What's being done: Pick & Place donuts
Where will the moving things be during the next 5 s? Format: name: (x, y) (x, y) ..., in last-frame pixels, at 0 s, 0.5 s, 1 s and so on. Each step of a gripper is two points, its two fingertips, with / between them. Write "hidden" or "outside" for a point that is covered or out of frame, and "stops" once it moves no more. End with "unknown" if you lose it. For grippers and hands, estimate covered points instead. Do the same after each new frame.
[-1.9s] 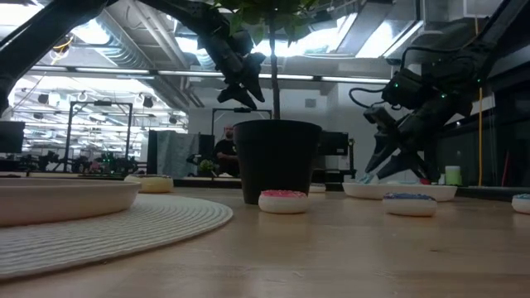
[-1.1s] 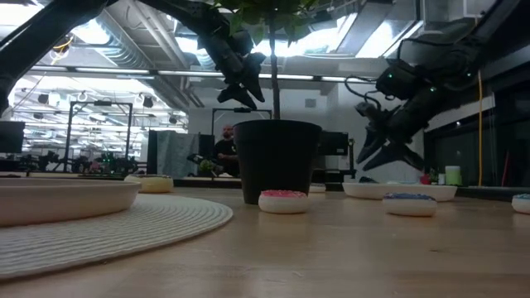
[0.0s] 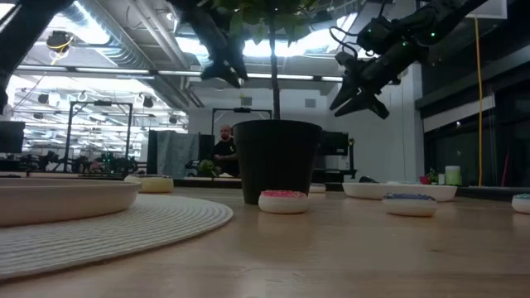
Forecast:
robot's left gripper: (239, 86)/(246, 79) (217, 58)/(225, 52) (206, 38)/(216, 30) stops
robot's right gripper: (328, 110)/(332, 115) (330, 110)/(334, 117) (349, 130)/(358, 136) (386, 145)/(398, 148) (390, 154)/(408, 158) (397, 174)/(415, 175) (397, 173)/(414, 174) (401, 175)/(419, 176) (391, 174)/(410, 177) (377, 185)/(395, 189) (379, 185)/(397, 186)

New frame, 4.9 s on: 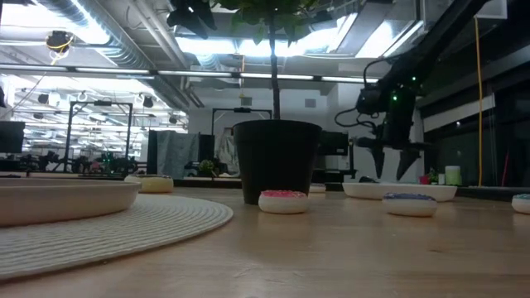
light blue frosted donut: (401, 187) (396, 175) (390, 163) (385, 151) (371, 76) (355, 55) (335, 45) (317, 42) (303, 56) (295, 68) (292, 67)
robot's left gripper: (206, 39)/(214, 31) (206, 39)/(214, 31) (206, 39)/(214, 31) (207, 39)/(213, 31) (207, 39)/(213, 31) (208, 38)/(214, 29) (216, 33)/(222, 25) (224, 49)/(231, 42) (240, 48)/(247, 39) (252, 44)/(259, 32) (256, 57)/(263, 45)
robot's right gripper: (377, 181)/(395, 183) (380, 188)/(397, 190) (389, 190)/(391, 190) (378, 146)/(379, 146) (368, 72)/(369, 72) (357, 32)/(358, 32) (342, 52)/(342, 52) (323, 42)/(323, 42) (306, 57)/(306, 58) (298, 72)/(297, 71) (294, 63)/(294, 63)

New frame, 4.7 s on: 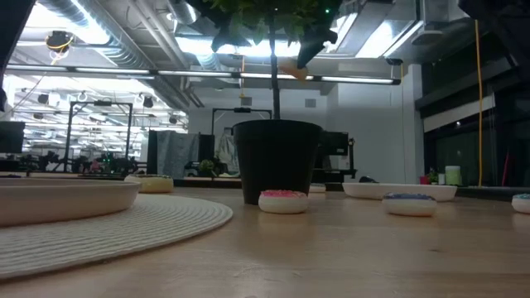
light blue frosted donut: (293, 69) (291, 66) (289, 63) (287, 61) (287, 61) (287, 60) (271, 60) (251, 60) (231, 60) (226, 67) (226, 76)
robot's left gripper: (253, 48)/(260, 36) (260, 54)/(267, 42) (265, 55)/(272, 43) (271, 60)/(278, 48) (275, 56)/(279, 48) (277, 52)/(277, 52) (267, 58)/(267, 58) (242, 55)/(242, 55) (220, 54)/(220, 53) (210, 54)/(210, 54) (208, 42)/(208, 42)
robot's right gripper: (297, 68)/(297, 68) (294, 63)/(294, 63) (294, 63)/(293, 63) (294, 63)/(293, 63) (293, 63)/(293, 63) (295, 64)/(294, 62) (306, 53)/(303, 48) (320, 45)/(321, 41) (321, 47)/(326, 44) stops

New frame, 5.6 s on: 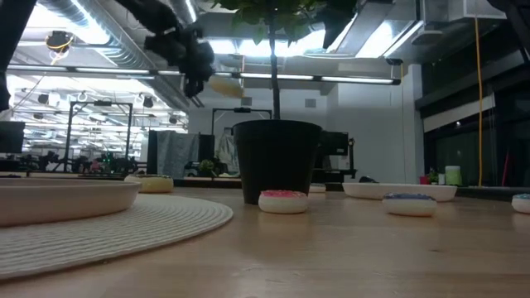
light blue frosted donut: (225, 86) (216, 98) (208, 77) (206, 76) (205, 75) (207, 74) (207, 74) (207, 75) (208, 75) (209, 73) (193, 46)
robot's left gripper: (217, 80)/(217, 80) (208, 90)/(208, 90) (198, 71)/(198, 71) (195, 70)/(195, 70) (195, 69)/(195, 69) (197, 67)/(197, 67) (198, 67)/(198, 67) (198, 68)/(198, 68) (198, 69)/(198, 69) (199, 65)/(199, 65) (182, 39)/(182, 39)
robot's right gripper: (324, 49)/(328, 46) (323, 49)/(327, 45) (308, 44)/(312, 50) (305, 84)/(310, 90) (323, 103)/(331, 107) (351, 124)/(362, 129) (382, 155)/(395, 160) (398, 157)/(411, 163) (409, 166)/(423, 172) (407, 169)/(419, 175) (407, 169)/(420, 176)

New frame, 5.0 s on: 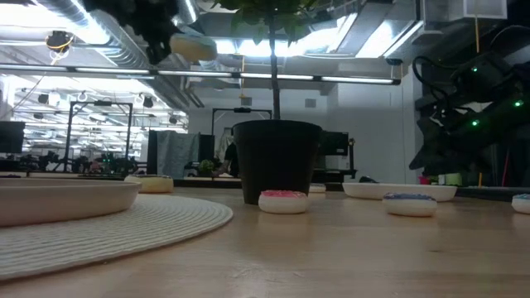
light blue frosted donut: (193, 46) (171, 60) (149, 74) (128, 88) (123, 83) (114, 80) (98, 85) (83, 106) (73, 153) (71, 163) (69, 173)
robot's left gripper: (182, 39)/(182, 39) (151, 67)/(151, 67) (123, 80)/(123, 80) (113, 79)/(113, 79) (108, 73)/(108, 72) (101, 68)/(101, 68) (79, 73)/(79, 73) (57, 90)/(57, 90) (38, 140)/(38, 140) (19, 167)/(23, 156) (37, 178)/(51, 145)

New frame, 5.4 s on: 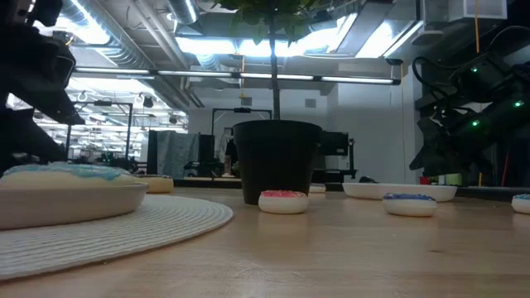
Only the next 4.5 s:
yellow donut with dark frosting: (149, 184) (149, 184) (149, 184) (149, 184) (149, 184) (149, 184) (151, 184) (154, 174) (159, 159) (163, 143)
robot's left gripper: (60, 156)/(75, 127) (62, 133)/(77, 105) (111, 123)/(126, 102) (141, 123)/(155, 109) (142, 142)/(157, 134) (130, 170)/(147, 168) (136, 182)/(150, 181) (142, 182)/(144, 182) (146, 177)/(148, 176) (156, 145)/(157, 144)

